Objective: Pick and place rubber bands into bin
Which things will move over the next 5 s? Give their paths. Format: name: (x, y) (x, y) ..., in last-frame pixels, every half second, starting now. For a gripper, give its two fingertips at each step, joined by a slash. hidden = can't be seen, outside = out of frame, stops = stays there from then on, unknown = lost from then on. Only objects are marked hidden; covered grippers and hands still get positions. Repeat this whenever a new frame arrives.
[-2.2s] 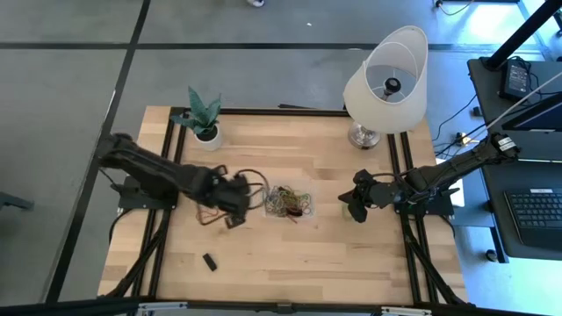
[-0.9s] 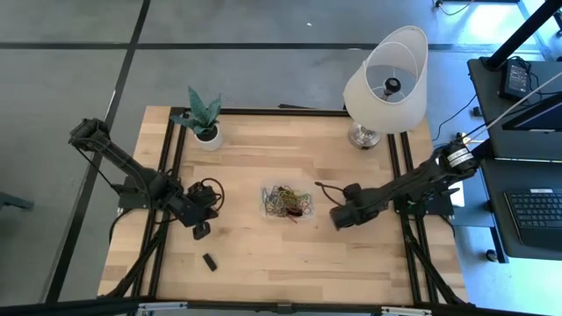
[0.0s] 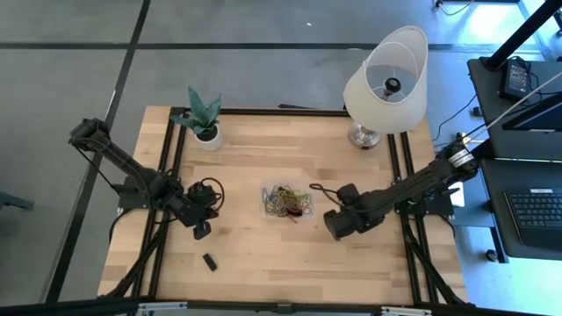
robot's left gripper: (218, 216)/(218, 216) (220, 213)/(220, 213) (220, 213)/(220, 214) (220, 212)/(220, 212) (221, 210)/(221, 210) (220, 222)/(220, 222) (220, 244)/(220, 244) (210, 249)/(216, 251) (208, 257)/(219, 259) (200, 259)/(208, 260) (218, 249)/(218, 249)
robot's right gripper: (349, 212)/(350, 212) (309, 193)/(309, 193) (299, 201)/(299, 201) (302, 205)/(303, 204) (304, 207)/(309, 201) (306, 200)/(310, 194) (339, 212)/(342, 207) (341, 223)/(342, 221) stops

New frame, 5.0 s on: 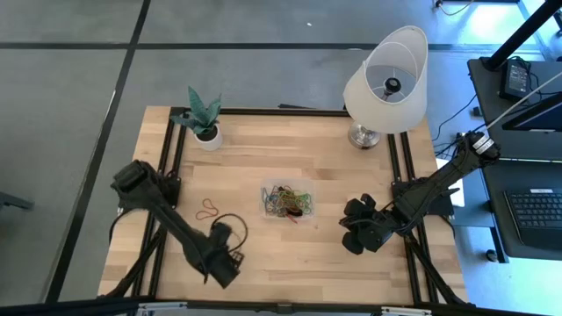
robot's left gripper: (218, 249)/(218, 249) (271, 200)/(271, 200) (273, 202)/(273, 202) (274, 195)/(274, 201) (261, 177)/(261, 182) (214, 160)/(216, 161) (197, 180)/(204, 182) (202, 193)/(207, 197) (202, 199)/(206, 203) (210, 204)/(210, 204) (234, 189)/(234, 189)
robot's right gripper: (340, 225)/(341, 223) (336, 221)/(337, 220) (332, 219)/(333, 217) (328, 214)/(329, 212) (328, 213)/(329, 212) (328, 211)/(329, 210) (327, 207)/(328, 206) stops

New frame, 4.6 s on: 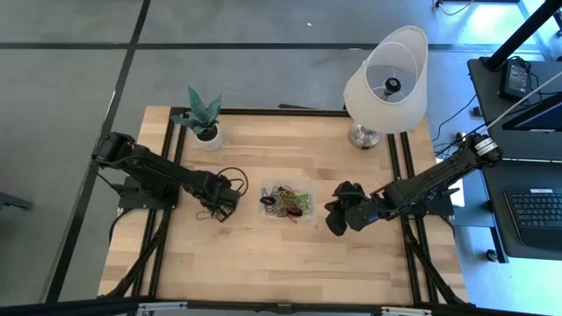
red rubber band: (207, 210) hidden (289, 186) (290, 206) stops
robot's left gripper: (213, 203)/(213, 203) (239, 185)/(239, 185) (283, 177)/(283, 177) (286, 198)/(286, 198) (284, 196)/(285, 201) (257, 170)/(258, 172) (236, 186)/(236, 186) (226, 179)/(226, 179) stops
robot's right gripper: (325, 208)/(326, 207) (325, 208)/(326, 207) (325, 208)/(326, 207) (324, 208)/(325, 207) (324, 208)/(325, 207) (323, 206)/(324, 204) (322, 196)/(323, 195) (321, 190)/(322, 188) (321, 189)/(322, 189) (327, 186)/(327, 186) (335, 189)/(335, 189)

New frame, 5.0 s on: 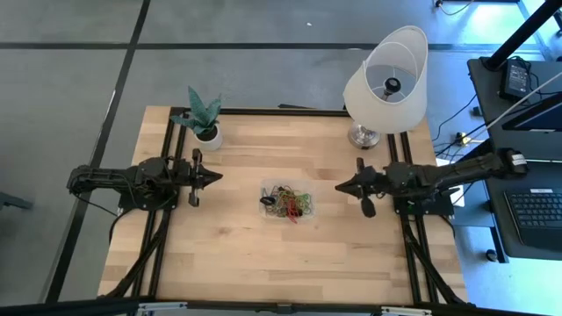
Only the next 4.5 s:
robot's right gripper: (335, 189)/(335, 189) (352, 181)/(352, 181) (356, 184)/(356, 184) (353, 180)/(353, 180) stops

